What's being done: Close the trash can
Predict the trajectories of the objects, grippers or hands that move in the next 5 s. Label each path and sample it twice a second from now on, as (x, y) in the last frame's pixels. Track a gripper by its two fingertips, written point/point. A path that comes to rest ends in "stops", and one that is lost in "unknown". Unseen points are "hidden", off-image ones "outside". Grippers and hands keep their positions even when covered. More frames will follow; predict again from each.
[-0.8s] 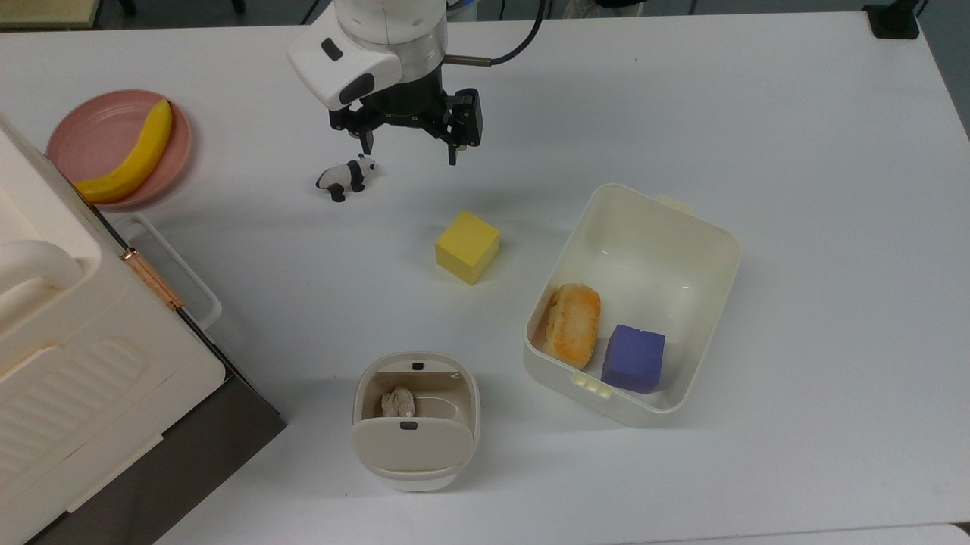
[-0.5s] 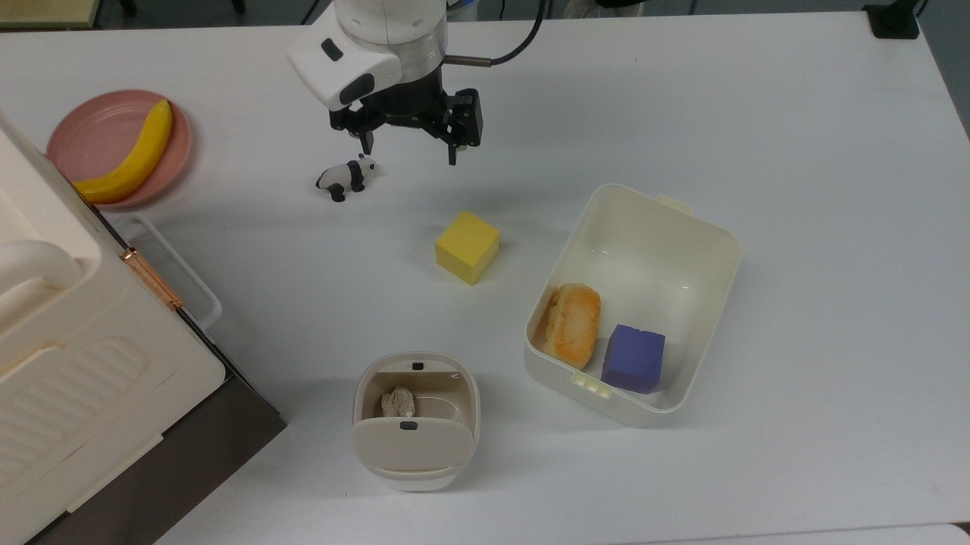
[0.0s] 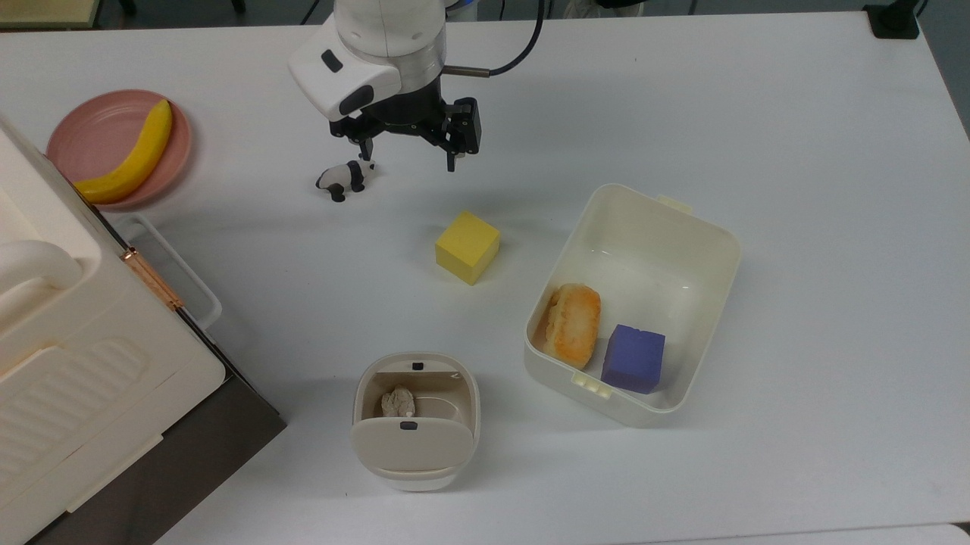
beige trash can lid: (414, 445) (414, 445) (414, 445) (414, 445) (413, 440) (413, 433) (414, 417) stops
gripper: (373, 156)/(450, 166) (369, 171)/(443, 180) (391, 240)/(405, 242) (405, 362)/(406, 362) (385, 409)/(386, 409) (400, 432)/(401, 433) (404, 401)/(405, 401) (418, 398)/(419, 398) (408, 338)/(413, 338) (397, 142)/(458, 137) (383, 82)/(463, 71)

